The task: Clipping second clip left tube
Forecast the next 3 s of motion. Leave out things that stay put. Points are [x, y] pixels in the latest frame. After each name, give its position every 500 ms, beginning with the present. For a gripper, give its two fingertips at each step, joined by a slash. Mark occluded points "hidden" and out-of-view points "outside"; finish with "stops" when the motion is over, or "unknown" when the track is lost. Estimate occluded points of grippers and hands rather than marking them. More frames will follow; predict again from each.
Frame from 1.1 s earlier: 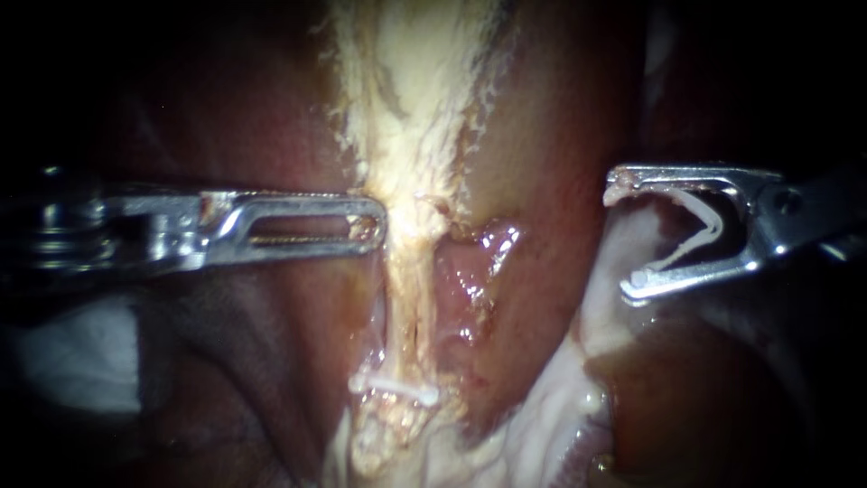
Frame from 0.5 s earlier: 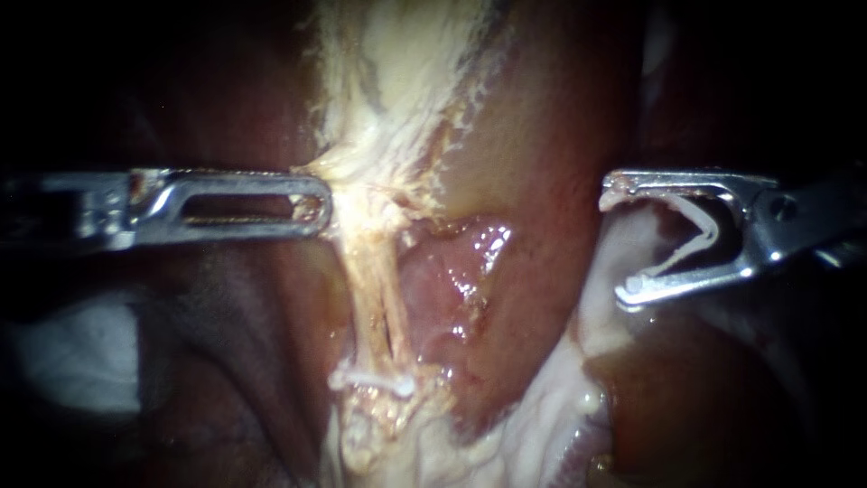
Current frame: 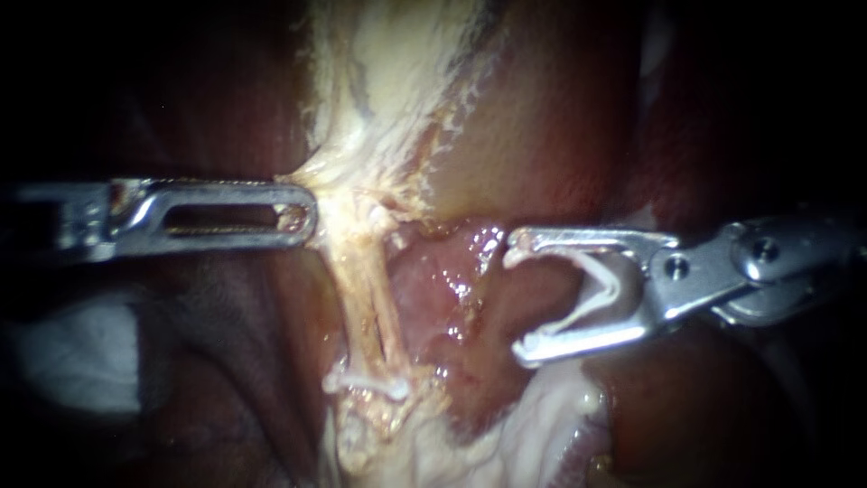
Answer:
white V-shaped surgical clip: [574, 294] [470, 347] [444, 361] [421, 362] [403, 367] [377, 375] [345, 386]
closed white surgical clip: [367, 384] [364, 386] [363, 386] [359, 386] [359, 389] [356, 391] [351, 392]
left gripper: [317, 217]/[312, 209] [314, 224]/[309, 216] [314, 225]/[309, 217] [317, 228]/[312, 220] [322, 235]/[316, 225] stops
right gripper: [508, 247]/[518, 357] [410, 308]/[417, 405] [387, 321]/[393, 415] [367, 324]/[371, 418] [356, 327]/[354, 422] [335, 347]/[326, 418] [309, 378]/[291, 407]

